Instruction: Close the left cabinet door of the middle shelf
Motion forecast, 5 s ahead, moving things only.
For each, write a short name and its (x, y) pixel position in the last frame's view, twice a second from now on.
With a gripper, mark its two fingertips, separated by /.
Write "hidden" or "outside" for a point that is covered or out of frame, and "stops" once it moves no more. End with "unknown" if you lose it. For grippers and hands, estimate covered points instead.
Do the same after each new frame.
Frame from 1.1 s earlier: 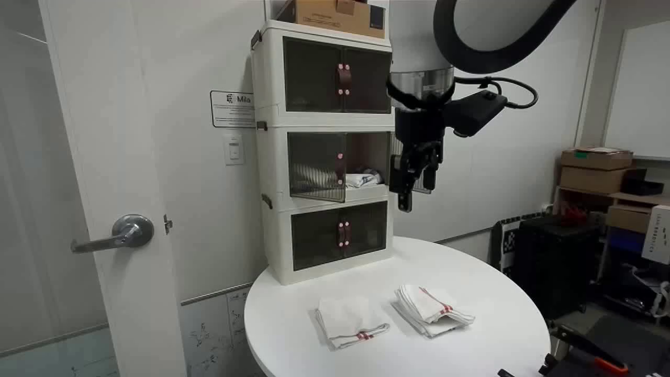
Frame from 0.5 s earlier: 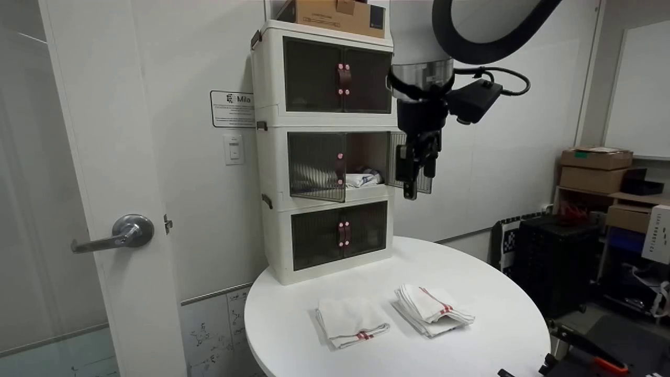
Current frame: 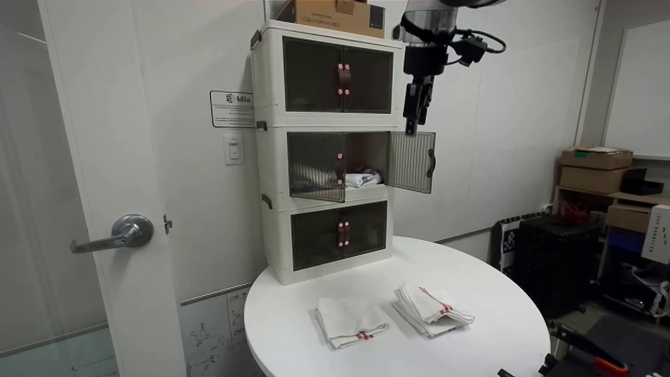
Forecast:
gripper: (419, 124)/(410, 137) (388, 118)/(378, 126) (361, 132)/(343, 142) (353, 137)/(326, 143) (349, 138)/(317, 139) (339, 154)/(310, 153) (340, 153)/(313, 155) (338, 154)/(311, 160) stops

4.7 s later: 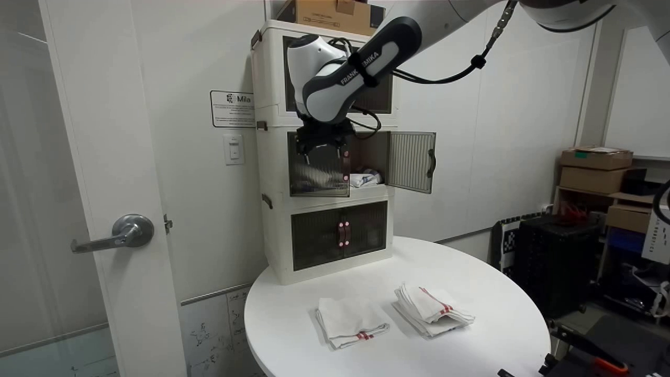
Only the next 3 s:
gripper: (337, 156)/(310, 162) (340, 151)/(314, 157) (349, 143)/(325, 149) (346, 147)/(322, 152) (353, 146)/(329, 150) (370, 155)/(343, 156) (400, 158)/(372, 160)

